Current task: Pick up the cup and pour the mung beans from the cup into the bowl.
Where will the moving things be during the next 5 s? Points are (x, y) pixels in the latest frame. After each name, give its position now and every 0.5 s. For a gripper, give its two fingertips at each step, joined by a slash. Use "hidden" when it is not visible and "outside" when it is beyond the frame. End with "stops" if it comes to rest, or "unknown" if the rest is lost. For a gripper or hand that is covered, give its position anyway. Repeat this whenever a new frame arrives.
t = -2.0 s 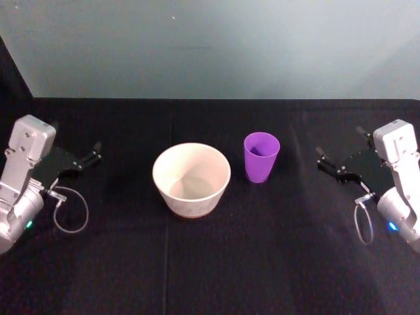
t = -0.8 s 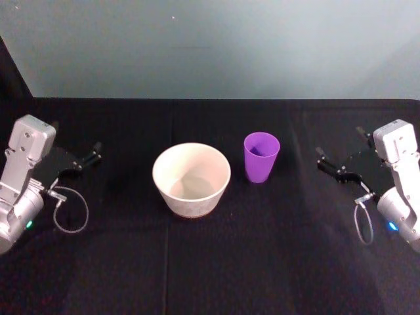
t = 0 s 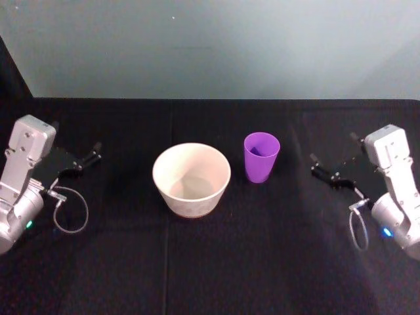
purple cup: (261, 157) (261, 157) (261, 157) (261, 157) (261, 157) (261, 157) (261, 157) (261, 157) (261, 157) (261, 153) (266, 143)
robot's right gripper: (313, 159)/(350, 138) (290, 176)/(325, 154) (265, 175)/(299, 155) (255, 171)/(285, 151) (250, 170)/(279, 149) (246, 168)/(274, 147) (242, 164)/(270, 143) (240, 165)/(268, 143) (239, 164)/(267, 142) (242, 158)/(263, 143) (248, 144)/(270, 129)

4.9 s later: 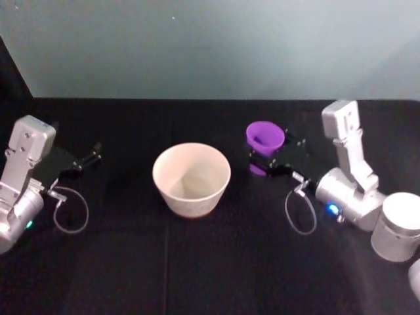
purple cup: (264, 147) (274, 129) (275, 123) stops
robot's right gripper: (246, 148)/(268, 133) (254, 128)/(278, 114) (255, 121)/(279, 106) stops

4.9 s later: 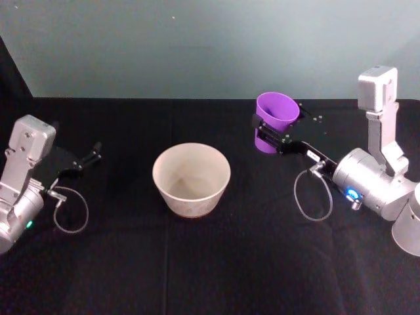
purple cup: (275, 122) (275, 122) (274, 122) (268, 122) (246, 127) (235, 131) (229, 135) (226, 137) (223, 140) (221, 142) (219, 143)
robot's right gripper: (254, 121)/(279, 107) (254, 121)/(279, 107) (254, 121)/(279, 106) (249, 122)/(273, 105) (231, 137)/(251, 111) (222, 143)/(237, 113) (218, 149)/(227, 118) (213, 153)/(218, 121) (212, 155)/(212, 123) (213, 157)/(210, 127) (211, 157)/(205, 127)

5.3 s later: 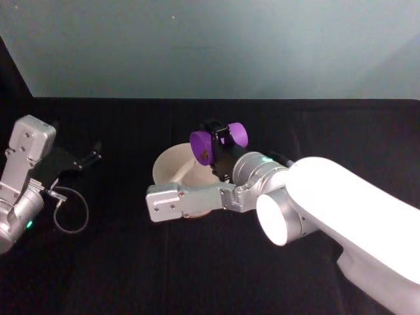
purple cup: (217, 143) (214, 144) (212, 144) (211, 144) (211, 144) (212, 144) (211, 144) (209, 143) (210, 137) (213, 129) (223, 118)
green mung beans: (210, 154) (206, 155) (202, 158) (199, 164) (196, 172) (194, 177) (192, 182) (191, 185) stops
robot's right gripper: (210, 157)/(204, 128) (208, 158)/(199, 129) (206, 157)/(196, 129) (206, 158)/(196, 130) (206, 158)/(196, 131) (207, 159)/(196, 131) (209, 158)/(195, 133) (208, 156)/(190, 133) (209, 156)/(189, 134) (207, 145)/(195, 117) (213, 131)/(210, 100)

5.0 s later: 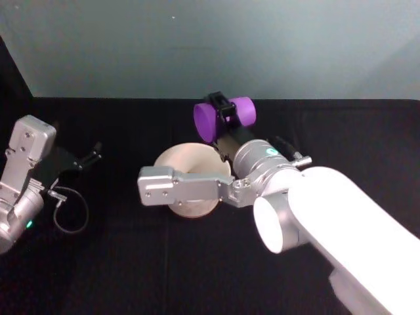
purple cup: (223, 118) (248, 110) (264, 107) (270, 109) (266, 122) (269, 136) (270, 148) (271, 159) (270, 170) stops
robot's right gripper: (213, 131)/(210, 100) (239, 120)/(242, 88) (251, 118)/(263, 87) (258, 120)/(278, 92) (253, 129)/(275, 104) (251, 141)/(274, 123) (255, 154)/(277, 141) (254, 163)/(275, 149) (252, 166)/(279, 148) (254, 148)/(286, 127) (295, 112)/(334, 93)

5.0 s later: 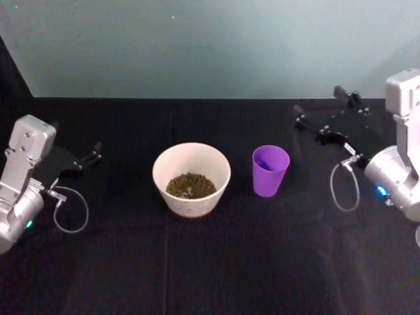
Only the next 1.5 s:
robot's right gripper: (295, 112)/(334, 93) (316, 136)/(354, 119) (316, 149)/(353, 134) (316, 148)/(354, 132)

